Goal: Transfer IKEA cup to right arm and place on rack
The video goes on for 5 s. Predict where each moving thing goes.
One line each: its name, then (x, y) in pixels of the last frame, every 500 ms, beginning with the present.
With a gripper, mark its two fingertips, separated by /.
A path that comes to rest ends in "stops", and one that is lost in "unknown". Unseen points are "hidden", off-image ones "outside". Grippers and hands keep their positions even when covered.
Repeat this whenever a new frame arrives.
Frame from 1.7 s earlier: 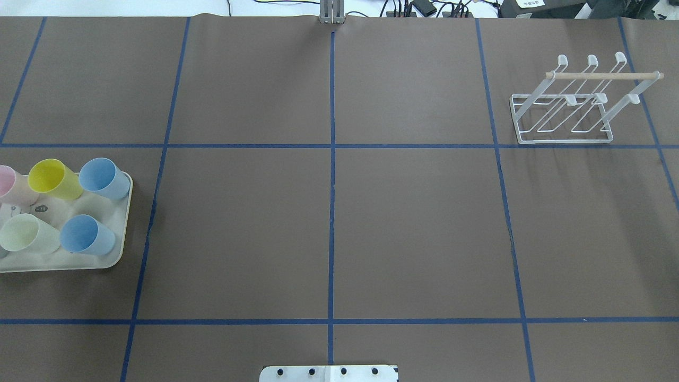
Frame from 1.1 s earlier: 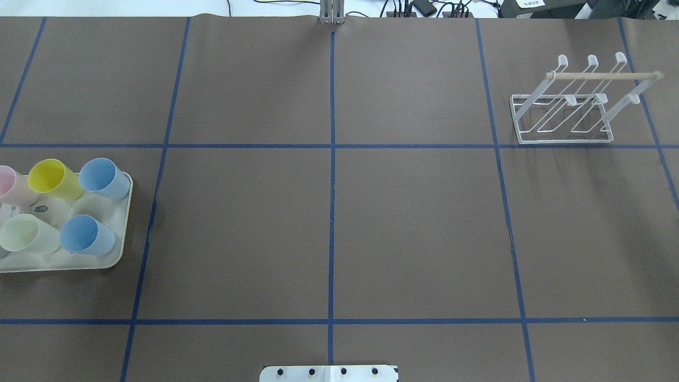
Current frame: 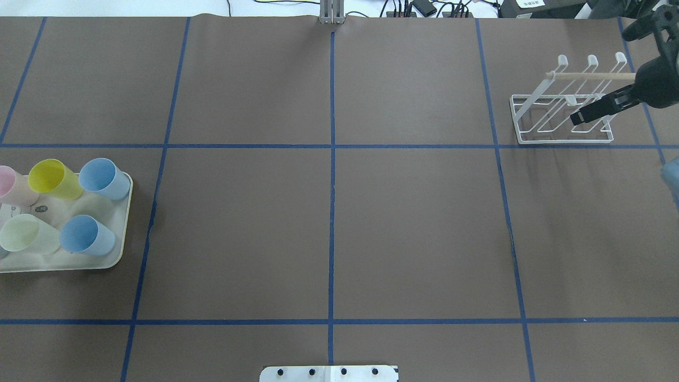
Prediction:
pink cup: (14, 186) (14, 186) (14, 186) (13, 185) (10, 181) (3, 128) (4, 70) (71, 57) (201, 65) (256, 86) (279, 113)
robot's left gripper: outside outside outside outside outside outside outside (55, 53)/(56, 53) (187, 68)/(187, 67) (238, 96)/(239, 95) (259, 123)/(259, 122)
robot's right gripper: (576, 119)/(609, 105) (520, 135)/(553, 121) (507, 136)/(539, 122) (506, 137)/(538, 123) (498, 134)/(527, 117) (476, 125)/(500, 104) (445, 133)/(465, 103) (375, 158)/(392, 120) (324, 165)/(345, 124) (317, 169)/(338, 127) (311, 171)/(333, 128)

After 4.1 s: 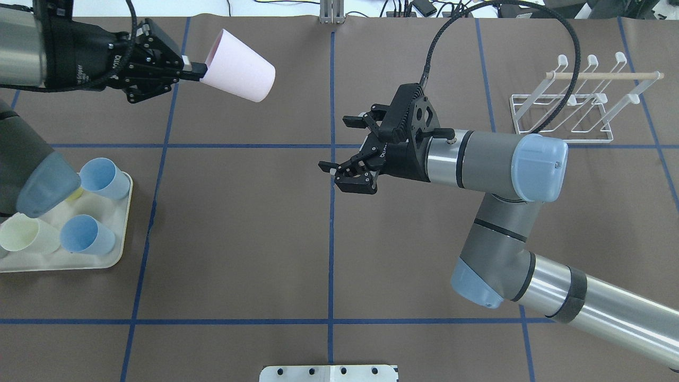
pink cup: (239, 67) (262, 93) (285, 120) (295, 134) (300, 143) (304, 148) (304, 149) (304, 149) (303, 150) (303, 150) (319, 138)
robot's left gripper: (208, 74)/(208, 73) (247, 106)/(247, 105) (260, 126)/(261, 125) (268, 139)/(268, 138) (273, 151)/(273, 150) (275, 151)/(276, 151) (276, 150)/(276, 150) (275, 150)/(276, 150) (275, 150)/(276, 150) (275, 150)/(275, 149) (267, 149)/(278, 141)
robot's right gripper: (321, 165)/(343, 124) (315, 169)/(336, 126) (311, 172)/(332, 129) (307, 178)/(328, 134) (305, 179)/(326, 135) (304, 180)/(325, 136) (303, 182)/(324, 138) (302, 183)/(323, 139) (301, 184)/(320, 142) (300, 181)/(315, 149) (300, 181)/(315, 149)

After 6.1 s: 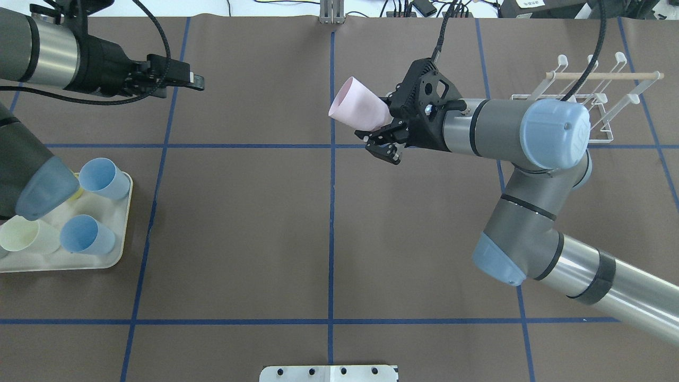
pink cup: (359, 106) (474, 22) hidden hidden hidden hidden hidden hidden hidden hidden (582, 70)
robot's left gripper: (139, 79)/(175, 79) (43, 54)/(81, 66) (29, 57)/(67, 69) stops
robot's right gripper: (379, 117)/(394, 87) (501, 41)/(511, 4) outside outside (646, 29)/(626, 5) (636, 44)/(617, 22) (631, 53)/(612, 31) (625, 57)/(605, 35) (620, 56)/(600, 36) (620, 59)/(599, 37) (618, 55)/(594, 30)

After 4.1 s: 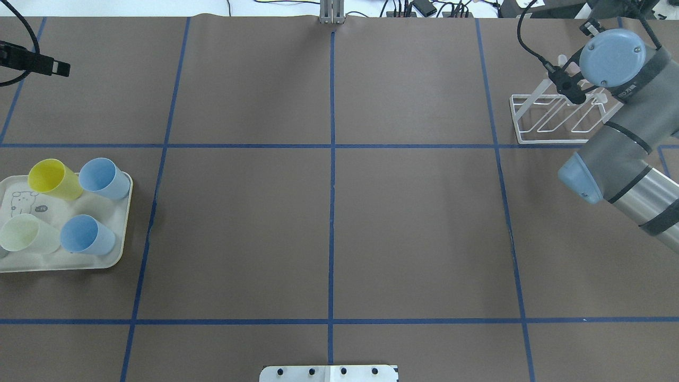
yellow cup: (55, 179) (55, 179) (55, 179) (55, 179) (55, 179) (55, 179) (55, 179) (55, 179) (55, 179) (57, 178) (50, 159)
robot's left gripper: (27, 58)/(66, 70) (28, 57)/(67, 69) (29, 56)/(68, 68) (27, 58)/(66, 70) (15, 66)/(55, 79) outside/(25, 97) outside/(27, 137) (14, 154)/(48, 163) (24, 162)/(41, 167) (33, 167)/(40, 169) (38, 167)/(39, 167)
robot's right gripper: (620, 57)/(599, 36) (621, 60)/(598, 37) (615, 44)/(592, 17) (608, 5)/outside (538, 48)/outside (439, 94)/(472, 57) (382, 133)/(419, 104) (378, 138)/(414, 109) stops

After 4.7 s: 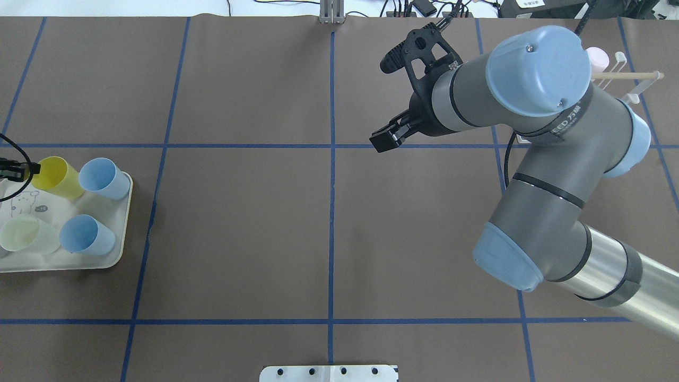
yellow cup: (57, 177) (45, 146) (33, 115) (55, 77) (148, 51) (259, 81) (300, 107) (299, 120) (298, 134) (303, 142) (305, 141)
robot's left gripper: (35, 167)/(39, 168) (38, 165)/(39, 165) (1, 121)/(1, 121) (15, 60)/(16, 60) (113, 41)/(114, 40) (238, 88)/(239, 88) (270, 109)/(271, 109) (271, 120)/(271, 119) (268, 133)/(268, 132) (273, 142)/(274, 141) (276, 141)/(276, 141)
robot's right gripper: (377, 139)/(414, 110) (376, 138)/(412, 109) (349, 137)/(383, 106) (324, 155)/(351, 118) (313, 174)/(336, 131) (308, 171)/(333, 128) (303, 175)/(328, 131) stops

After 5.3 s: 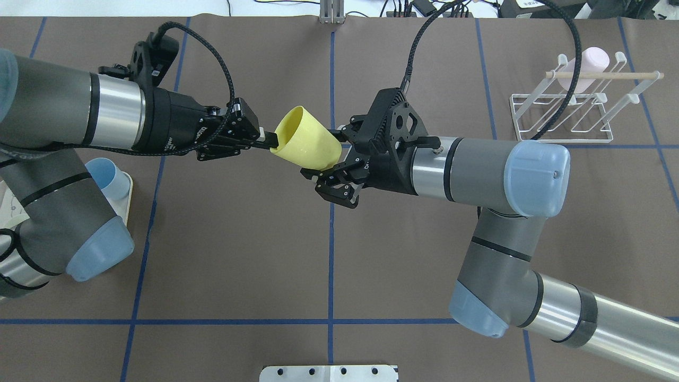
yellow cup: (306, 140) (309, 137) (321, 126) (359, 95) (440, 47) (531, 20) (582, 21) (588, 32) (576, 41) hidden hidden
robot's left gripper: (276, 141)/(276, 141) (273, 141)/(279, 136) (242, 132)/(270, 112) (183, 97)/(222, 87) (75, 63)/(116, 71) (4, 55)/(43, 69) stops
robot's right gripper: (304, 172)/(321, 140) (305, 172)/(321, 140) (315, 160)/(332, 129) (355, 127)/(372, 97) (441, 74)/(454, 39) (554, 24)/outside (629, 12)/outside (629, 23)/outside (613, 38)/(597, 11) (609, 45)/(593, 19) (600, 51)/(585, 26)

